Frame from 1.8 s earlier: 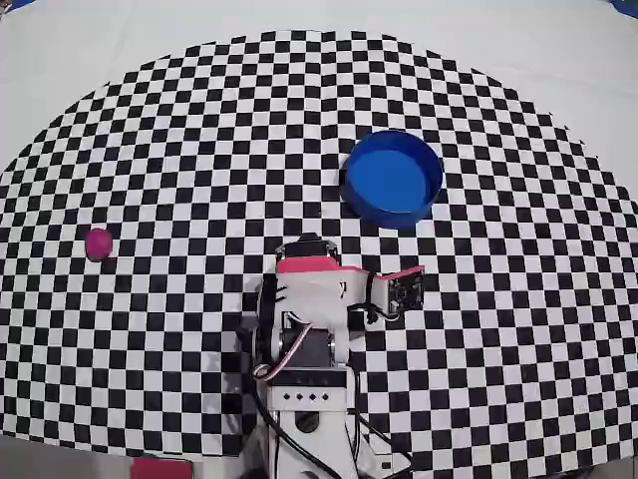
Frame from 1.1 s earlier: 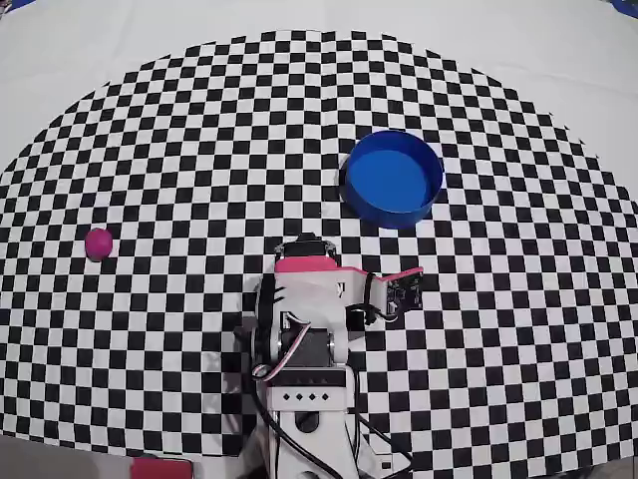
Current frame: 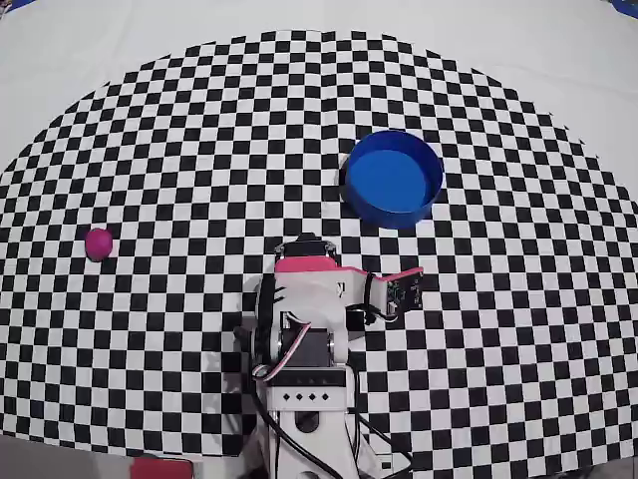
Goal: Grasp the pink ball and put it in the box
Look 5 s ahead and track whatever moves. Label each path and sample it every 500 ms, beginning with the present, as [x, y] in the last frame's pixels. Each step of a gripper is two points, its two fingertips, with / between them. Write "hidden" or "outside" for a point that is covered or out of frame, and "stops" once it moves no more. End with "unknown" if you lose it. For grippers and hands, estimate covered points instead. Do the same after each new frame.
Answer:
gripper: [317, 213]/[317, 212] [317, 213]/[317, 212] [317, 213]/[317, 212] [317, 213]/[317, 212] [317, 213]/[317, 212] [316, 164]/[316, 163] [312, 136]/[312, 136] [314, 117]/[264, 121] [309, 117]/[258, 121] [265, 120]/[215, 132] [209, 136]/[163, 156]

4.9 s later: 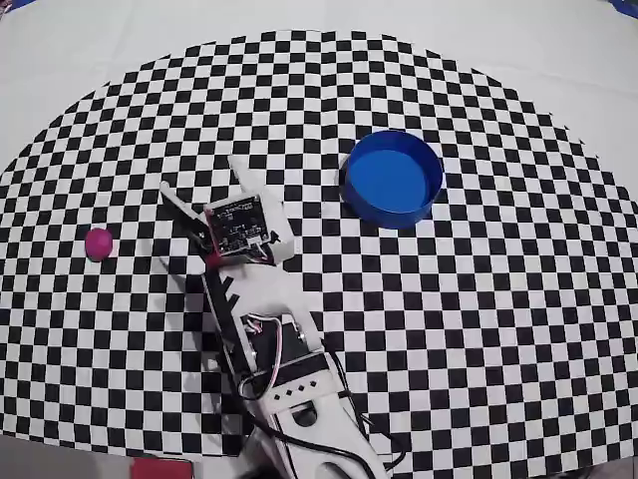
gripper: [218, 133]/[171, 152] [180, 148]/[136, 173] [147, 168]/[107, 198] [125, 186]/[87, 219] [116, 199]/[81, 234] [120, 206]/[86, 240] [112, 214]/[81, 248] [107, 211]/[77, 243] [103, 207]/[74, 239] [98, 202]/[70, 233] [97, 197]/[70, 227]

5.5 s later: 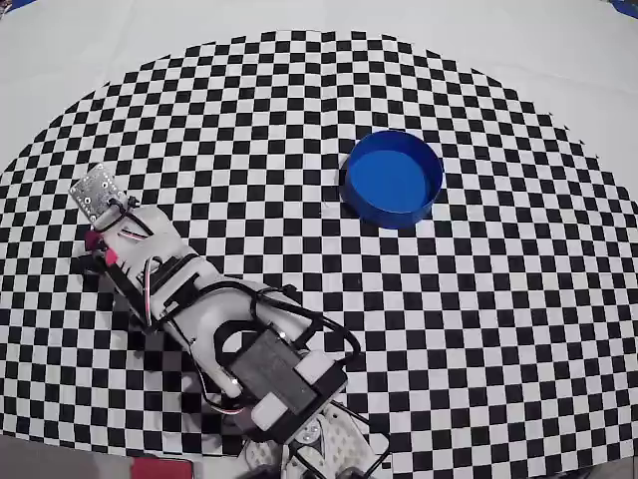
gripper: [101, 196]/[73, 225] [97, 191]/[70, 220] [97, 192]/[71, 220] [101, 198]/[75, 225] [99, 201]/[74, 229] [95, 201]/[71, 228] [94, 200]/[70, 227] [94, 199]/[70, 226] [94, 200]/[70, 227] [95, 201]/[71, 228] [95, 201]/[84, 214]

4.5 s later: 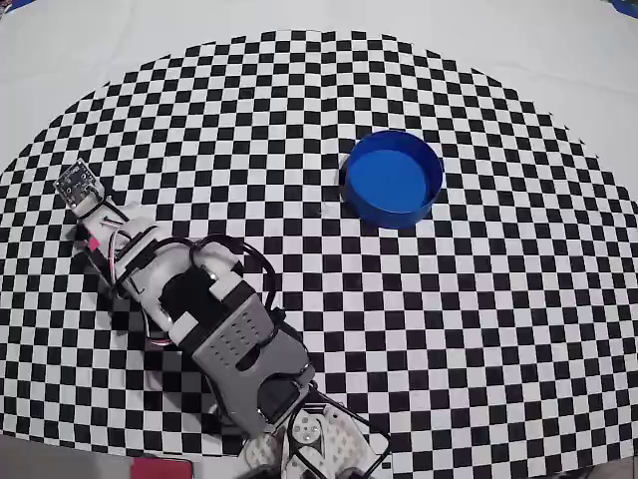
gripper: [95, 201]/[71, 228] [95, 201]/[84, 214] [95, 201]/[84, 213] [92, 196]/[81, 208] [92, 192]/[80, 205] [97, 188]/[83, 202] [99, 164]/[85, 178] [125, 139]/[108, 151] [166, 116]/[148, 127] [207, 99]/[188, 107] [241, 86]/[221, 92]

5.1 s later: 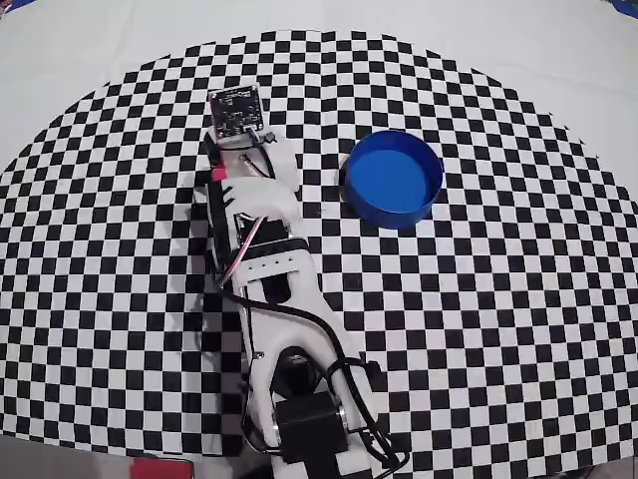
gripper: [250, 85]/[229, 90] [288, 86]/[266, 89] [310, 84]/[288, 86] [349, 89]/[327, 88] [383, 95]/[362, 93] [407, 110]/[386, 106] [424, 105]/[404, 101] [428, 114]/[409, 109] [438, 111]/[418, 106] [437, 119]/[418, 114] [439, 116]/[419, 111]

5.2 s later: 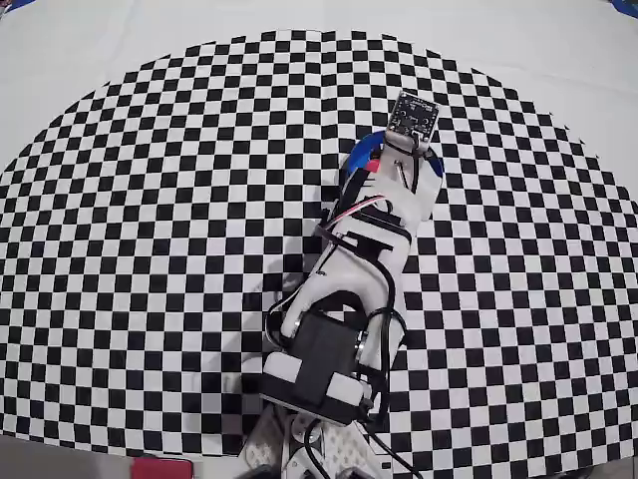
gripper: [438, 119]/[419, 114] [440, 124]/[421, 119] [442, 115]/[424, 110] [443, 120]/[425, 115] [444, 122]/[425, 117] [444, 122]/[425, 117] [444, 121]/[422, 115] [432, 106]/[400, 92] [339, 40]/[335, 35] [299, 154]/[299, 153] [301, 211]/[301, 210]

